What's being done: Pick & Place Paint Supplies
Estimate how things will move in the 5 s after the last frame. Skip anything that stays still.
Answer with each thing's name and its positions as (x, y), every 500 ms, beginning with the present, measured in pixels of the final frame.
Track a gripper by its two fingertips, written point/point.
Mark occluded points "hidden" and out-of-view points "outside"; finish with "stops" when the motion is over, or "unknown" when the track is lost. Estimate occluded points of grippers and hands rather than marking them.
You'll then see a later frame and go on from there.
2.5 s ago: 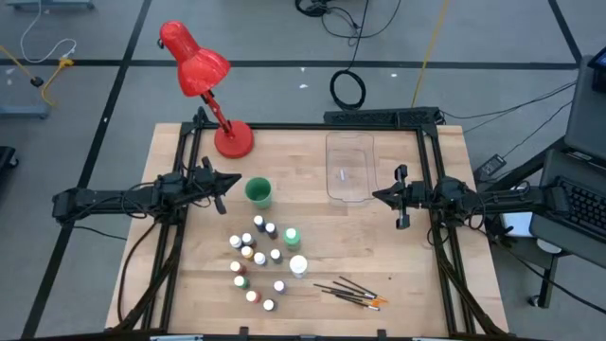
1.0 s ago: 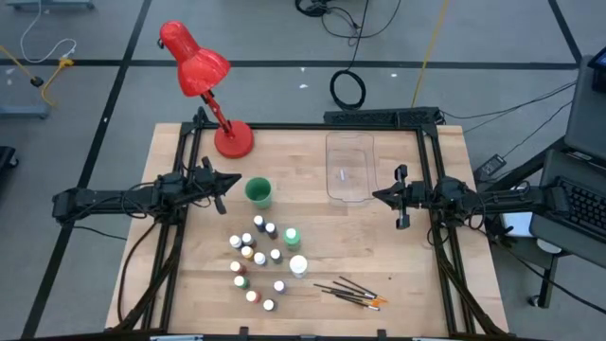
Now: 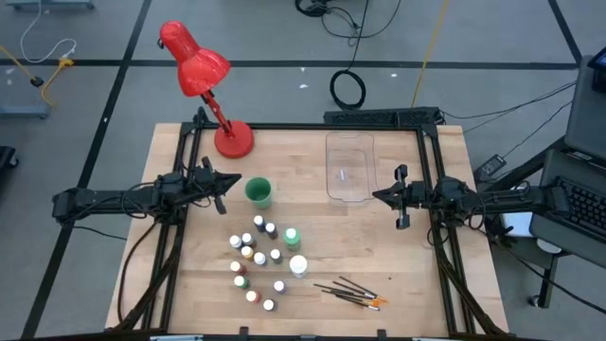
dark-handled paintbrush: (354, 296) (354, 296) (354, 296) (354, 296) (354, 296) (354, 296) (354, 295) (355, 291) (356, 284) (357, 278) (348, 258)
thin black paintbrush: (363, 289) (363, 289) (363, 289) (363, 289) (363, 289) (363, 289) (364, 285) (365, 281) (365, 278) stops
robot's right gripper: (372, 195)/(372, 195) (378, 197)/(378, 197) (365, 225)/(364, 217) (364, 301)/(363, 289) (374, 322)/(377, 312) (378, 312)/(383, 303) (375, 313)/(379, 304) (379, 306)/(381, 301) (378, 298)/(378, 298) (377, 287)/(377, 287) (357, 256)/(357, 255)

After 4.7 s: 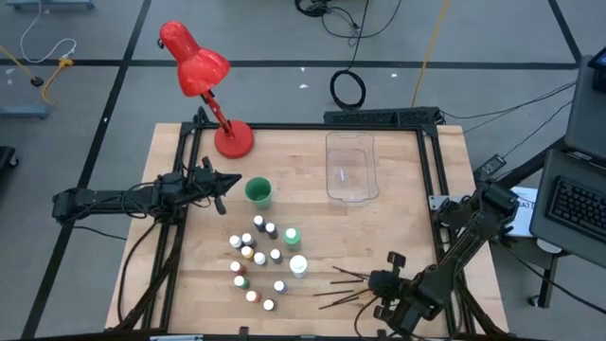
dark-handled paintbrush: (357, 276) (343, 247) (319, 216) (298, 198) (298, 200) (298, 202) (298, 204) (296, 207) (296, 210) stops
robot's left gripper: (242, 176)/(242, 176) (242, 176)/(242, 176) (242, 176)/(242, 176) (242, 176)/(242, 176) (242, 176)/(242, 176) (242, 176)/(242, 176) (240, 171)/(240, 172) (241, 187)/(241, 187) (274, 212)/(272, 218) (290, 206)/(281, 228) (285, 211)/(275, 232)
robot's right gripper: (371, 278)/(371, 277) (344, 247)/(344, 247) (316, 204)/(316, 204) (299, 201)/(299, 201) (305, 192)/(305, 191) (305, 195)/(305, 194) (307, 209)/(307, 209) (301, 211)/(301, 210) (297, 208)/(297, 207) (297, 215)/(297, 214) (296, 209)/(296, 208)

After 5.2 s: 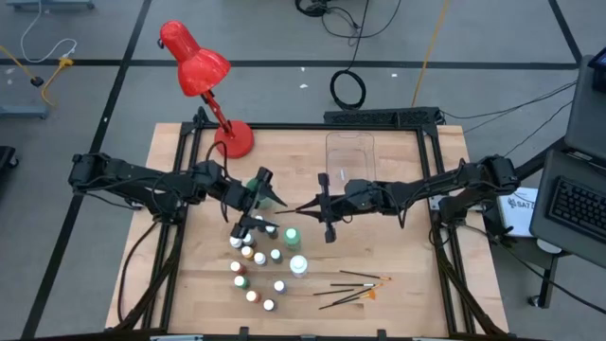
dark-handled paintbrush: (300, 210) (299, 208) (294, 209) (261, 187) (256, 186) (255, 187) (256, 191) stops
robot's left gripper: (286, 207)/(278, 226) (287, 203)/(284, 212) (283, 206)/(283, 206) (253, 178)/(253, 179) (256, 180)/(256, 181) (255, 180)/(255, 180) (256, 184)/(256, 185) (255, 180)/(257, 185) (245, 169)/(248, 179) (243, 171)/(243, 172) (249, 193)/(249, 193)
robot's right gripper: (296, 208)/(296, 207) (296, 208)/(296, 207) (297, 209)/(297, 208) (310, 219)/(310, 216) (327, 214)/(327, 213) (342, 217)/(342, 216) stops

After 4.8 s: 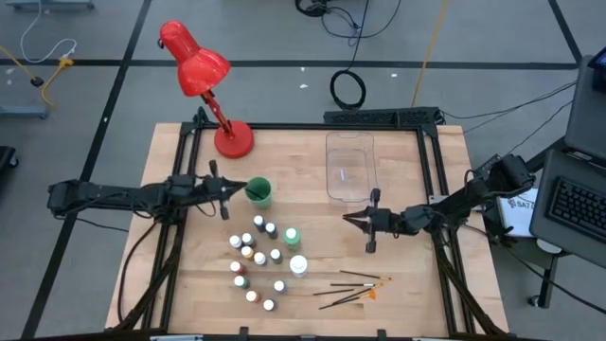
thin black paintbrush: (365, 275) (365, 275) (365, 275) (365, 275) (365, 274) (365, 258) (345, 242) (313, 230) (280, 219) (280, 213) (279, 208)
robot's left gripper: (248, 185)/(248, 185) (249, 191)/(249, 192) (249, 191)/(249, 192) (249, 191)/(249, 192) (249, 191)/(249, 192) (249, 191)/(249, 192) (249, 190)/(249, 192) (249, 196)/(249, 198) (247, 201)/(247, 202) (236, 207)/(236, 209) (258, 203)/(255, 219)
robot's right gripper: (342, 216)/(342, 215) (367, 233)/(367, 233) (388, 269)/(390, 264) (387, 281)/(390, 271) (390, 278)/(392, 273) (392, 269)/(392, 269) (364, 237)/(364, 237) (304, 225)/(304, 225) (290, 217)/(290, 217) (290, 211)/(290, 211) (290, 205)/(290, 205)

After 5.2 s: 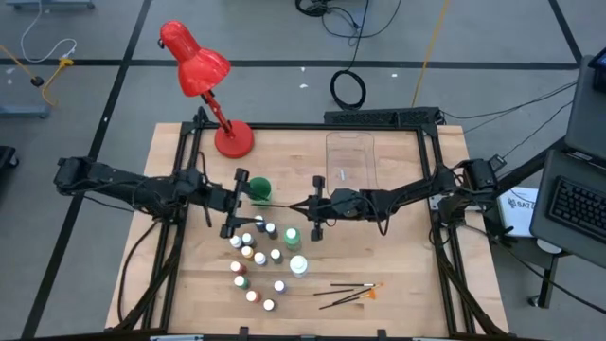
thin black paintbrush: (279, 206) (280, 206) (276, 206) (265, 199) (258, 191) (257, 188) (260, 190) (259, 192) stops
robot's left gripper: (269, 201)/(264, 222) (270, 207)/(268, 215) (270, 210)/(270, 210) (262, 201)/(262, 201) (254, 183)/(254, 183) (257, 180)/(257, 180) (266, 181)/(266, 181) (268, 182)/(268, 182) (269, 183)/(270, 186) (269, 177)/(271, 186) (246, 185)/(246, 190)
robot's right gripper: (290, 204)/(290, 204) (291, 203)/(291, 203) (292, 205)/(292, 205) (300, 202)/(300, 199) (329, 219)/(330, 217) (336, 223)/(337, 221) stops

